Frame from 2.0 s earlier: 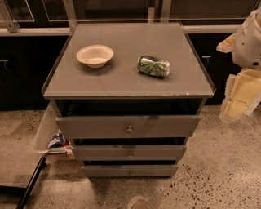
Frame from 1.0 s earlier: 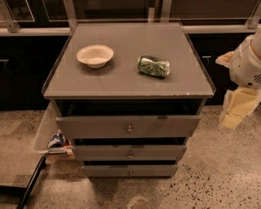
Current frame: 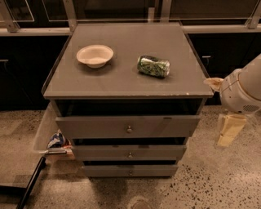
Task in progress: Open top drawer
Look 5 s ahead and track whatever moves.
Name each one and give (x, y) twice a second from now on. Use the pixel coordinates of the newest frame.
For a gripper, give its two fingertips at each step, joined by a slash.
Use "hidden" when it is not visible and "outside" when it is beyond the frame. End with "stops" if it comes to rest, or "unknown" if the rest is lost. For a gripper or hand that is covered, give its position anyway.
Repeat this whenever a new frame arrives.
robot gripper with yellow fingers: (204, 81)/(222, 145) (203, 85)/(220, 149) (193, 103)/(208, 160) (183, 116)/(195, 167) (178, 113)/(188, 163) (173, 110)/(182, 159) (166, 107)/(174, 155) (162, 107)/(171, 153) (159, 107)/(168, 152) (158, 110)/(164, 146) (157, 113)/(160, 140)

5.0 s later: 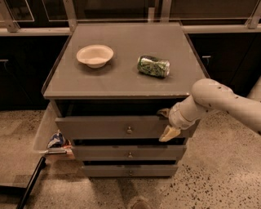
gray drawer with metal knob: (128, 106) (128, 109) (128, 112) (128, 115) (128, 119) (128, 123) (128, 122) (128, 123) (128, 123) (128, 125) (128, 129)
robot gripper with yellow fingers: (157, 113)/(160, 140) (158, 117)/(160, 140) (158, 121)/(160, 139) (159, 125)/(160, 140) (160, 130)/(161, 145) (161, 134)/(162, 150) (162, 134)/(163, 150) (161, 135)/(163, 151) (161, 135)/(162, 151) (161, 136)/(165, 165) (162, 141)/(167, 174)

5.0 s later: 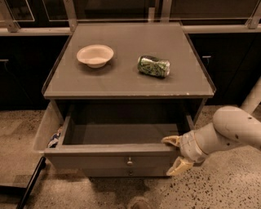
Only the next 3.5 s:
gray drawer with metal knob: (128, 129) (128, 139) (128, 141) stops
robot gripper with yellow fingers: (162, 141)/(167, 174) (169, 153)/(171, 172) (170, 156)/(172, 173) (170, 155)/(172, 173) (171, 150)/(180, 185) (170, 139)/(188, 193) (170, 129)/(189, 188) (170, 117)/(188, 181)

